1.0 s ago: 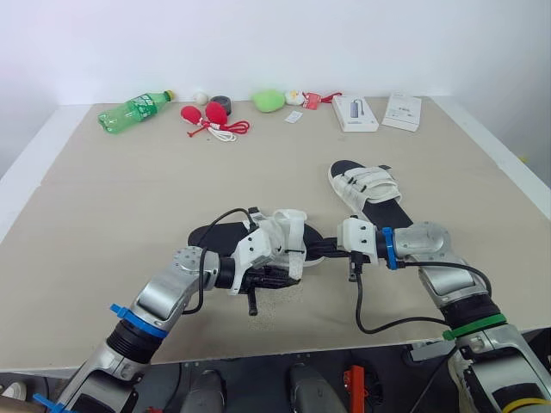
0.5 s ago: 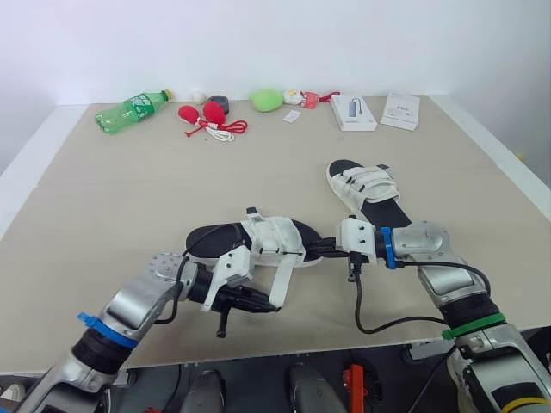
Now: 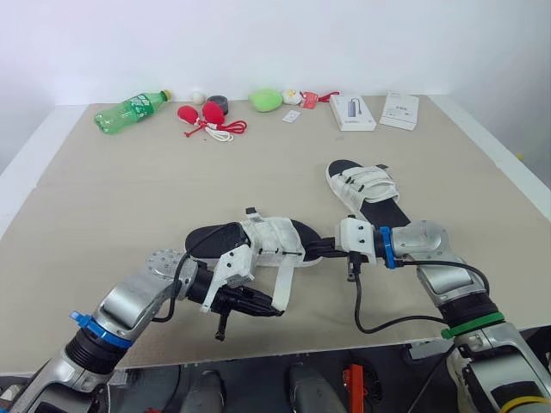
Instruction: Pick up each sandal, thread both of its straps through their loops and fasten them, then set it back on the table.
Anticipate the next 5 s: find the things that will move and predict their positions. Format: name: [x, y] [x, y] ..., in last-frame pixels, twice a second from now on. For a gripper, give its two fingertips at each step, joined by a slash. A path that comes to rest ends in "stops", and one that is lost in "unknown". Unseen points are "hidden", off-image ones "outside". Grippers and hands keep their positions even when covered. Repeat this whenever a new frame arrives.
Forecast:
left gripper: [284, 311]/[282, 314] [285, 308]/[292, 301] [286, 306]/[301, 288] [288, 304]/[311, 275] [284, 297]/[307, 270] [298, 297]/[308, 287] [301, 284]/[304, 280] [302, 224]/[305, 226] [288, 209]/[292, 213] [282, 210]/[285, 214] [270, 170]/[281, 187]

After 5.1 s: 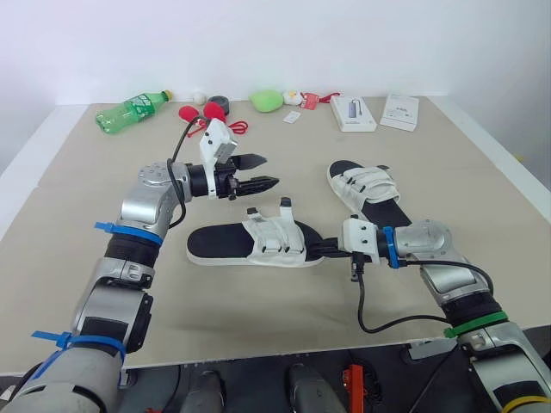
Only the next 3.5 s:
white and black sandal: [257, 242] [257, 242] [257, 242] [261, 242] [263, 242] [264, 240] [236, 206] [213, 198]
left gripper: [267, 160]/[280, 180] [267, 169]/[276, 182] [268, 179]/[272, 184] [247, 192]/[256, 210] [254, 202]/[260, 229] [275, 213]/[275, 228] [243, 176]/[246, 185] [211, 163]/[214, 171]
right gripper: [308, 245]/[309, 252] [308, 245]/[309, 252] [308, 245]/[309, 252] [323, 207]/[316, 230] [336, 198]/[327, 233] [333, 214]/[326, 253] [333, 204]/[320, 240] [329, 195]/[313, 228]

